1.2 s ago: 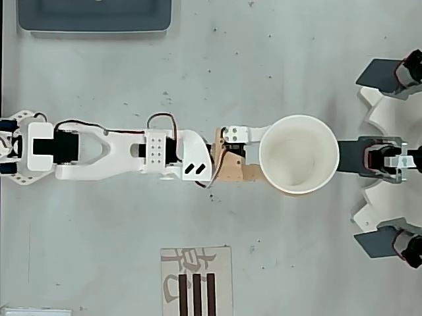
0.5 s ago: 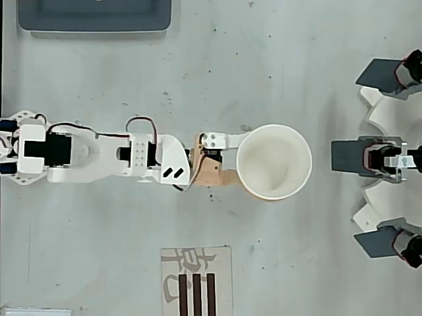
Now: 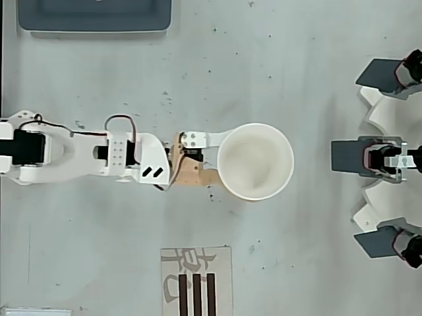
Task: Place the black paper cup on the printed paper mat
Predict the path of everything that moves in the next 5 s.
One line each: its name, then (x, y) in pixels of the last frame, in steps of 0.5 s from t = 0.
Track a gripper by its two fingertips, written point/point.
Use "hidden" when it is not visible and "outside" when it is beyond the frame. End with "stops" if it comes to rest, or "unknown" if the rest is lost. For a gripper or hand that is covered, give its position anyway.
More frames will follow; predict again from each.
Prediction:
black paper cup with white interior: (255, 161) (221, 162) (193, 169) (177, 193) (169, 243) (181, 283) (190, 309) (194, 312) stops
gripper: (255, 167)/(256, 161) (223, 165)/(224, 160) (196, 164)/(197, 158) (186, 192)/(187, 188) (178, 241)/(180, 237) (186, 287)/(189, 283) (195, 310)/(199, 305) (201, 313)/(204, 308) (200, 313)/(204, 309) (198, 315)/(217, 294) outside/(211, 282)

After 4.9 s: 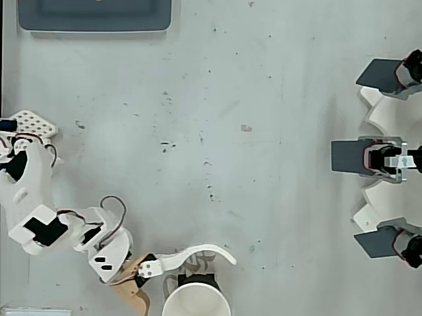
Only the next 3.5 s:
gripper: outside/(214, 286) (148, 310)/(197, 268) (142, 297)/(180, 258) (164, 254)/(184, 217) (193, 188)/(198, 155) (233, 169)/(235, 138) (276, 169)/(277, 142) (293, 170)/(294, 149)

